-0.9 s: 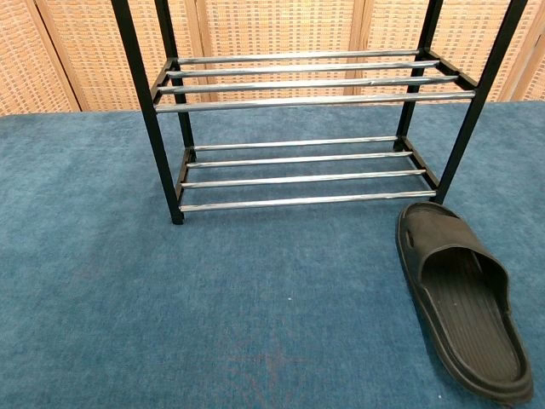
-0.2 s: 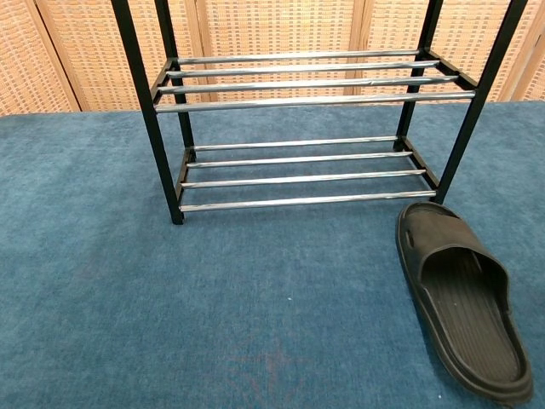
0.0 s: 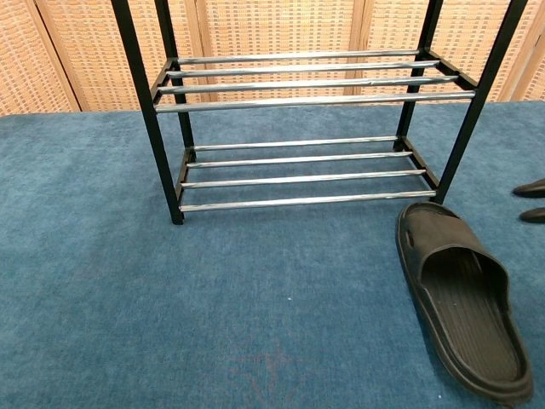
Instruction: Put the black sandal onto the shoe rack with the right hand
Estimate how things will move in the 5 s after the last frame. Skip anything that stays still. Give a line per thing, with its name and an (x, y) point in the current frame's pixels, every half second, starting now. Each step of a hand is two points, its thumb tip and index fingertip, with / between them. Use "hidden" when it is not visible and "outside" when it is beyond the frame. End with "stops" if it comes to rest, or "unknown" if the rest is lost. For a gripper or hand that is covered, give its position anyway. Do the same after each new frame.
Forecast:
black sandal: (462, 302) (462, 302) (462, 302) (458, 301) (456, 301) (470, 304) (488, 299) (508, 244) (503, 193) (443, 132) (396, 80)
black and white robot hand: (543, 277)/(520, 216) (543, 358)/(437, 297) (537, 370)/(419, 311) (518, 370)/(395, 323) (510, 371)/(384, 331) (516, 379)/(413, 343) (539, 376)/(436, 344) (543, 335)/(466, 312) (543, 304)/(464, 290) (503, 213)/(399, 209) (446, 144)/(351, 141)

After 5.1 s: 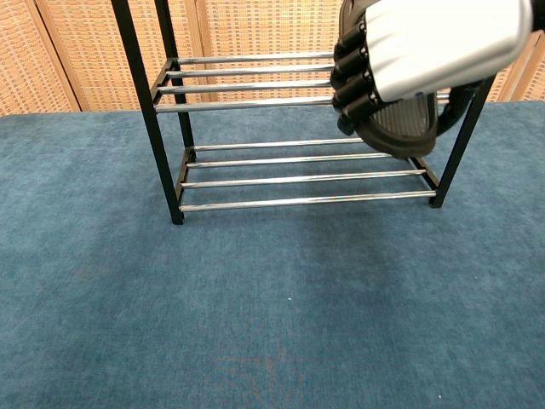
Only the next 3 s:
black sandal: (387, 70) (367, 60) (352, 58) stops
black and white robot hand: (434, 132)/(343, 129) (406, 112)/(321, 105) (391, 94)/(304, 88) (404, 85)/(307, 77) (463, 78)/(373, 48) (543, 77)/(533, 38) outside

